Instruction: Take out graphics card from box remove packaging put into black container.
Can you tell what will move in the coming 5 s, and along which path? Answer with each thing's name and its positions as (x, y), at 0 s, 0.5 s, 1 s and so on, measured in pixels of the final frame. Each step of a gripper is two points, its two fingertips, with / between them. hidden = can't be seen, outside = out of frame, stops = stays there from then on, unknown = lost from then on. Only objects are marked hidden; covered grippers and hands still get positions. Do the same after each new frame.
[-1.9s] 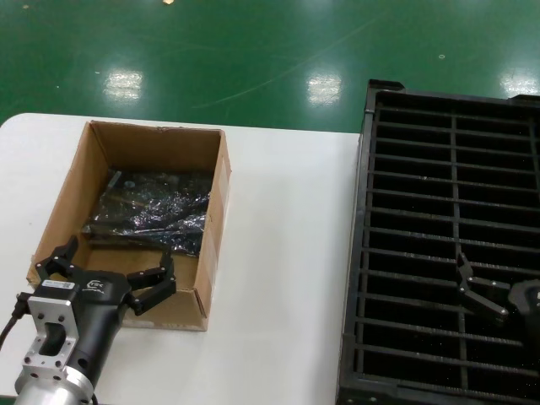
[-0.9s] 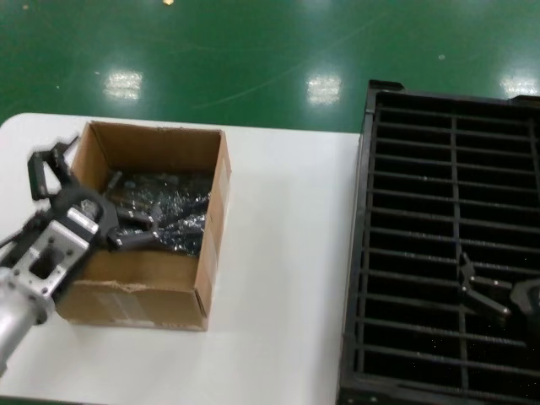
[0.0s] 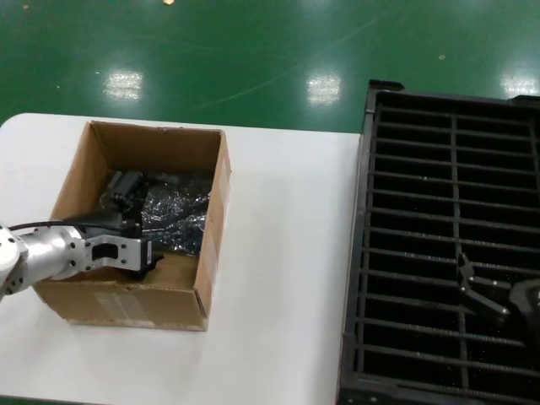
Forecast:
translucent antistatic bag: (154, 218) (154, 218) (155, 221) (154, 221) (152, 211) (145, 161) (165, 141) (209, 180) (228, 204) stops
graphics card: (150, 217) (150, 217) (152, 219) (151, 219) (147, 210) (139, 164) (157, 145) (202, 184) (222, 208) stops
robot's left gripper: (159, 184)/(160, 255) (157, 189)/(157, 248) (155, 200)/(156, 235) (148, 208)/(149, 224) (138, 199)/(138, 203) (112, 141)/(113, 145) (113, 95)/(115, 100) (186, 168)/(187, 173) (194, 177)/(195, 182) stops
robot's right gripper: (467, 256)/outside (467, 256)/outside (467, 256)/outside (467, 256)/outside (467, 256)/outside (467, 256)/outside (467, 256)/outside (467, 256)/outside (438, 249)/(527, 234) (327, 220)/(408, 180) (295, 247)/(353, 207)

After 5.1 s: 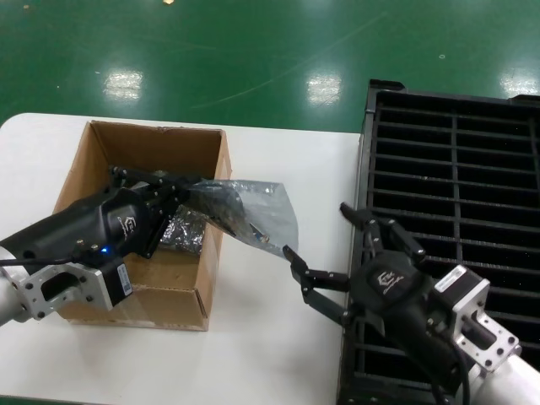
translucent antistatic bag: (226, 208) (226, 208) (225, 208) (225, 208) (222, 209) (215, 202) (212, 204) (216, 209) (217, 210) (213, 211) (208, 207)
graphics card: (220, 211) (220, 212) (220, 211) (220, 211) (216, 212) (208, 208) (203, 209) (208, 213) (209, 214) (204, 214) (200, 209)
robot's right gripper: (294, 252)/(348, 212) (290, 252)/(317, 229) (280, 229)/(287, 223) (260, 223)/(263, 220) (249, 223)/(253, 220) (236, 217)/(252, 202) (222, 224)/(233, 215) (232, 234)/(236, 230) (231, 236)/(236, 231) (226, 234)/(243, 219) (222, 227)/(244, 209)

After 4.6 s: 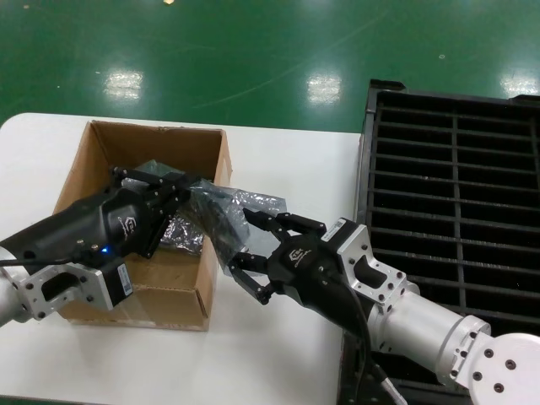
translucent antistatic bag: (212, 211) (207, 206) (202, 201) (197, 197) (210, 196) (214, 184) (219, 178) stops
graphics card: (203, 213) (199, 207) (195, 201) (191, 195) (236, 213) (324, 229) (378, 248) (389, 263) (427, 292) (433, 297) (434, 295)
robot's right gripper: (224, 236)/(245, 217) (221, 224)/(243, 207) (222, 214)/(231, 207) (229, 213)/(237, 206) (274, 244)/(282, 235) (381, 249)/(388, 239) (427, 263)/(434, 252) (429, 276)/(434, 264) (470, 294)/(473, 282) (469, 290)/(471, 279) (466, 285)/(467, 274)

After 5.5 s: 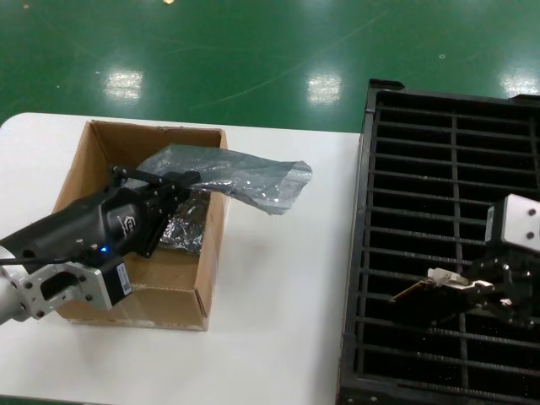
translucent antistatic bag: (220, 175) (220, 175) (220, 175) (220, 175) (237, 179) (303, 199) (287, 232) (269, 262) (265, 276) (277, 285) (277, 285)
graphics card: (433, 300) (423, 309) (418, 313) stops
robot's left gripper: (194, 177)/(195, 182) (194, 177)/(195, 182) (194, 177)/(195, 182) (194, 177)/(195, 182) (206, 176)/(207, 181) (264, 212)/(267, 216) (264, 228)/(268, 229) (255, 232)/(265, 235) (190, 108)/(227, 129) (110, 42)/(178, 97) (114, 73)/(198, 129)
robot's right gripper: (466, 294)/(468, 283) (459, 310)/(459, 296) (463, 305)/(469, 267) (521, 258)/outside outside outside outside outside outside outside (518, 263)/outside

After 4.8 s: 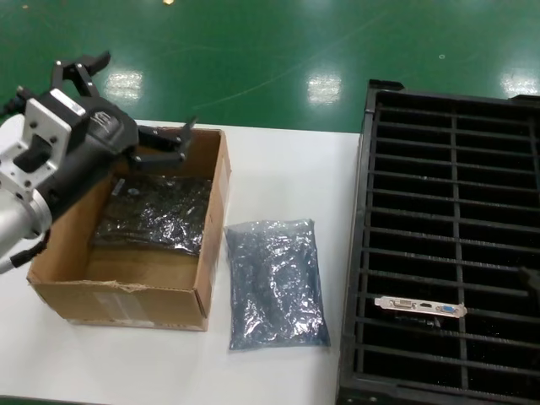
robot's left gripper: (113, 60)/(192, 118) (115, 95)/(202, 145) (108, 136)/(197, 172) (93, 185)/(182, 207) (75, 240)/(165, 249) stops
robot's right gripper: (528, 267)/outside (506, 258)/outside (492, 252)/outside (483, 253)/outside (476, 260)/outside stops

